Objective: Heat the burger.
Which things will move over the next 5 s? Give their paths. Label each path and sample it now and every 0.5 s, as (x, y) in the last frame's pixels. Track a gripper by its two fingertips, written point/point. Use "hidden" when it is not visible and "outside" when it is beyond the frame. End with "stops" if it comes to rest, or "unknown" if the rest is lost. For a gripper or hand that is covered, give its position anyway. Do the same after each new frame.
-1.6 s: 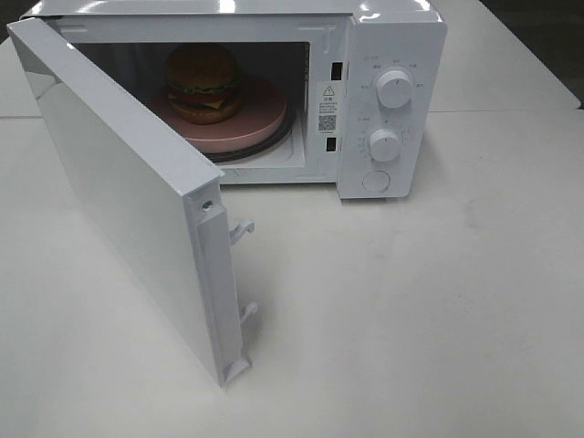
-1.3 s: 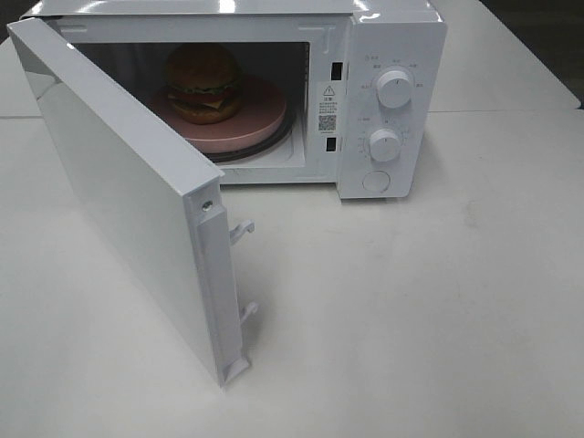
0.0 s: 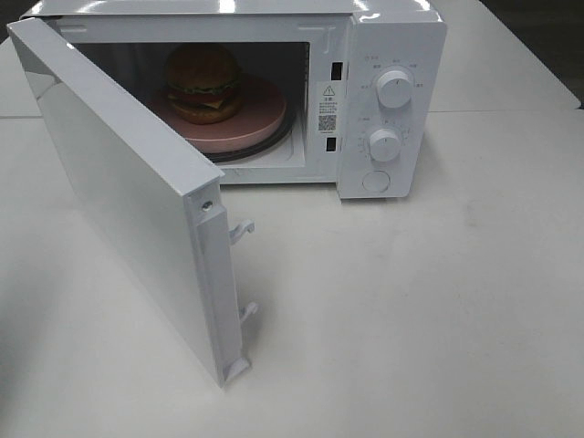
white microwave door: (133, 189) (133, 189) (133, 189) (133, 189) (133, 189) (151, 174) (181, 148) (195, 123) (195, 113) stops
left gripper: outside outside outside (9, 166)/(14, 181) (43, 151)/(48, 164) (99, 130)/(105, 141) (157, 112)/(163, 121) (212, 87)/(220, 95) (262, 78)/(271, 83) (275, 88)/(285, 94) (235, 116)/(260, 123)

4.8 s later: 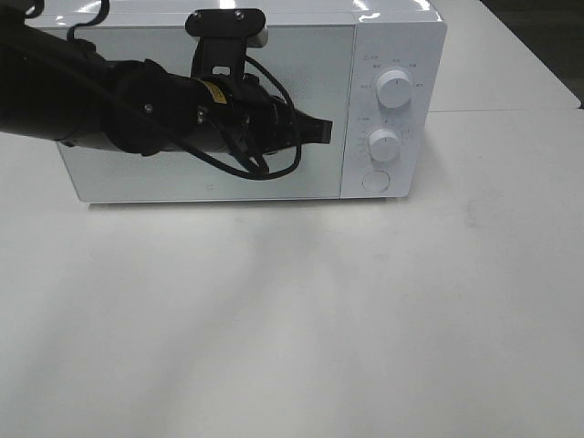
left gripper: (267, 99)/(278, 106) (188, 141)/(232, 150) (108, 184)/(185, 194) (14, 211)/(90, 213) (0, 228)/(3, 226) outside outside outside outside outside outside

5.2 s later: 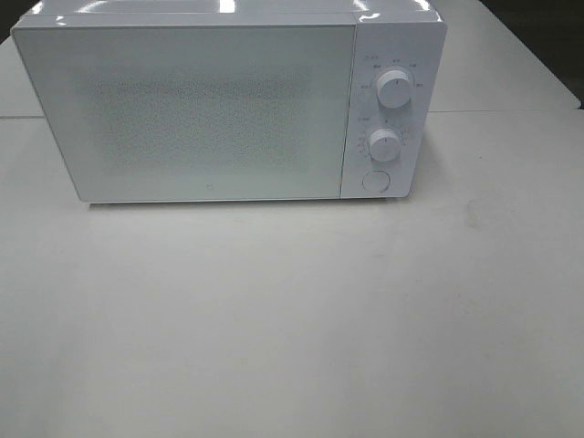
right gripper: outside outside outside (542, 132)/(545, 115) (481, 155)/(485, 140) (421, 177)/(425, 165) (387, 177)/(419, 174) (358, 152)/(412, 153) (353, 143)/(407, 144) stops

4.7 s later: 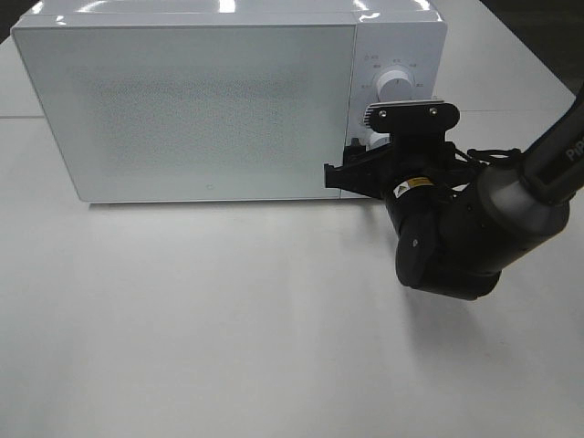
right gripper: (353, 143)/(406, 144) (354, 145)/(404, 146) (356, 146)/(402, 146) (363, 143)/(399, 144) (367, 139)/(398, 145) (371, 134)/(394, 150) (379, 129)/(384, 156) (382, 127)/(379, 157) (382, 127)/(379, 158) (373, 124)/(372, 168) (371, 118)/(373, 174)

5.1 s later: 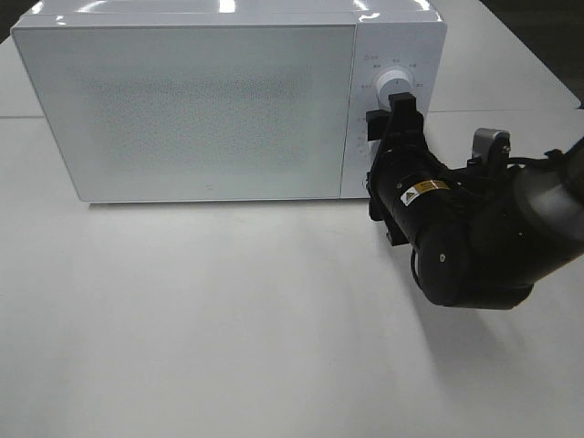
right gripper: (371, 116)/(374, 175) (354, 125)/(349, 163) (392, 161)/(392, 187) (429, 197)/(434, 211) outside outside outside outside outside outside (556, 161)/(558, 141)

